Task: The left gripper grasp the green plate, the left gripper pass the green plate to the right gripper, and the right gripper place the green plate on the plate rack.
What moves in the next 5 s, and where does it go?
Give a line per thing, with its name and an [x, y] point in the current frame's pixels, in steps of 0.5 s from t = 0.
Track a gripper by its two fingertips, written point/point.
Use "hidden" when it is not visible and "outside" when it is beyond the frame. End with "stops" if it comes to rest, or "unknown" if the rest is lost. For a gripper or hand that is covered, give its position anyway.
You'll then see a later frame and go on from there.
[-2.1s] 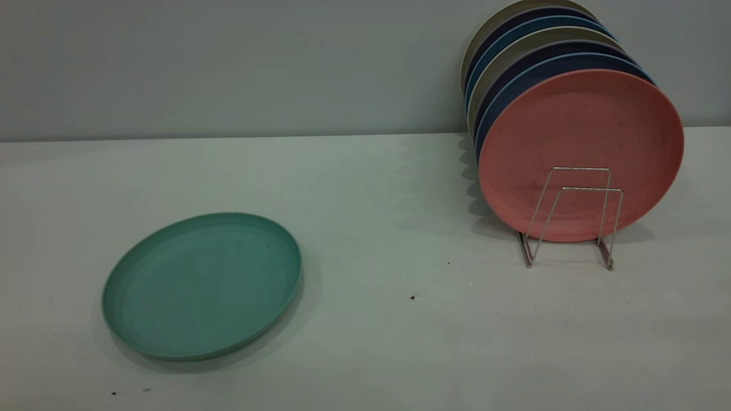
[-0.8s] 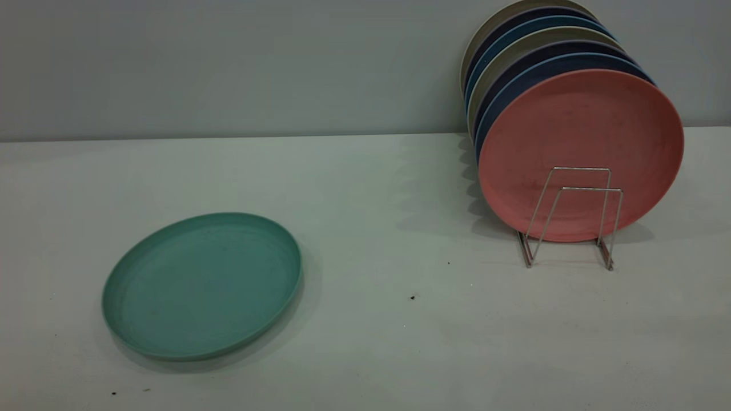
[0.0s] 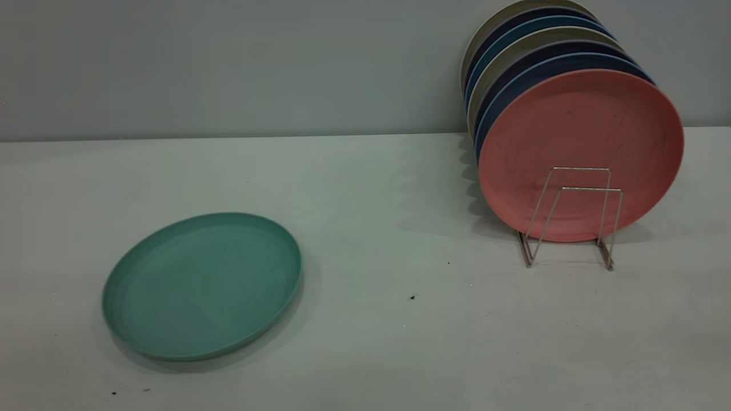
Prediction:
green plate: [202, 287] [202, 287] [202, 287] [202, 287] [202, 287] [208, 286] [227, 280] [253, 257] [278, 235] [311, 236] [332, 236]
robot's left gripper: outside outside outside/[1, 124] [17, 230]/[65, 219] [97, 283]/[134, 269] [127, 288]/[147, 279] [147, 279]/[149, 278] [184, 239]/[184, 239] [203, 225]/[204, 224] [246, 228]/[247, 227] [263, 224]/[272, 219]
robot's right gripper: outside outside [565, 101]/[601, 94] [375, 180]/[412, 172] [371, 206]/[407, 198] [397, 194]/[434, 192] [467, 161]/[502, 166] [444, 181]/[477, 189] [385, 170]/[414, 188] [379, 196]/[407, 215] [400, 210]/[407, 214]

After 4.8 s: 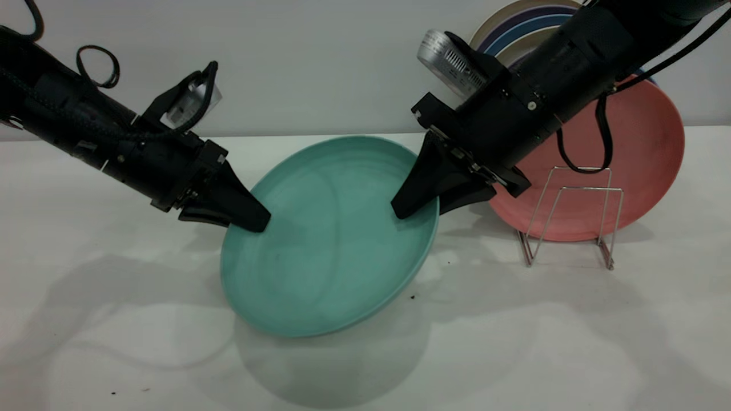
green plate: [330, 236] [341, 230] [438, 137] [560, 73] [597, 61] [591, 106] [580, 137] [585, 168] [587, 176] stops
robot's left gripper: [261, 225]/[263, 223] [264, 210]/[285, 187] [242, 111]/[260, 93] [236, 100]/[254, 84] [235, 99]/[254, 84] [234, 100]/[254, 84] [234, 100]/[254, 84] [233, 91]/[252, 71] outside outside outside
robot's right gripper: [399, 209]/[407, 214] [421, 208]/[424, 209] [492, 134]/[494, 132] [602, 4]/outside outside [633, 41]/[634, 37] [621, 60]/[625, 46] [631, 56]/[640, 29] outside outside outside

